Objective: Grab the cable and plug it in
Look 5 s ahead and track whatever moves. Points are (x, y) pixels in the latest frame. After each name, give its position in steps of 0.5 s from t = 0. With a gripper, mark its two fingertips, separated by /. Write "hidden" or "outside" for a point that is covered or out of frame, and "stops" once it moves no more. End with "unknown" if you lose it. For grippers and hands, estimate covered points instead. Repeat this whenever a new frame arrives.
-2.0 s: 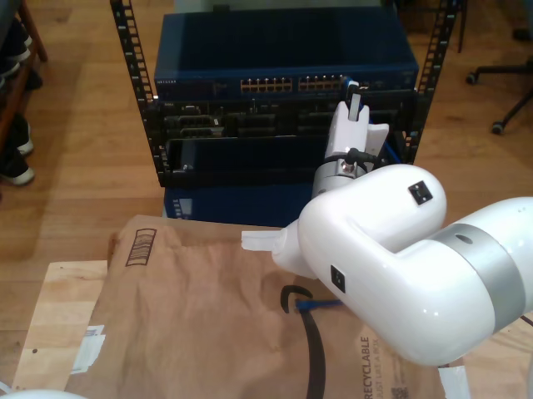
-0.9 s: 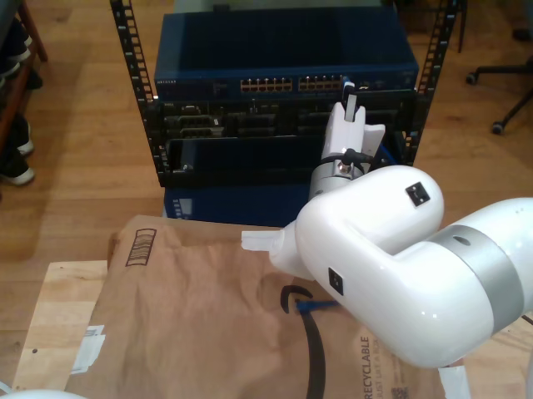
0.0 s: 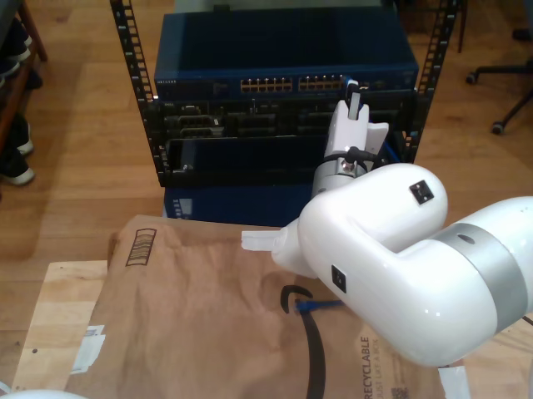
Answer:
robot's right gripper: (352, 88)/(351, 93) (351, 86)/(349, 91) (349, 86)/(348, 90) (347, 86)/(345, 90) (347, 81)/(344, 94) (357, 115)/(354, 138) (417, 115)/(420, 150) outside outside outside outside

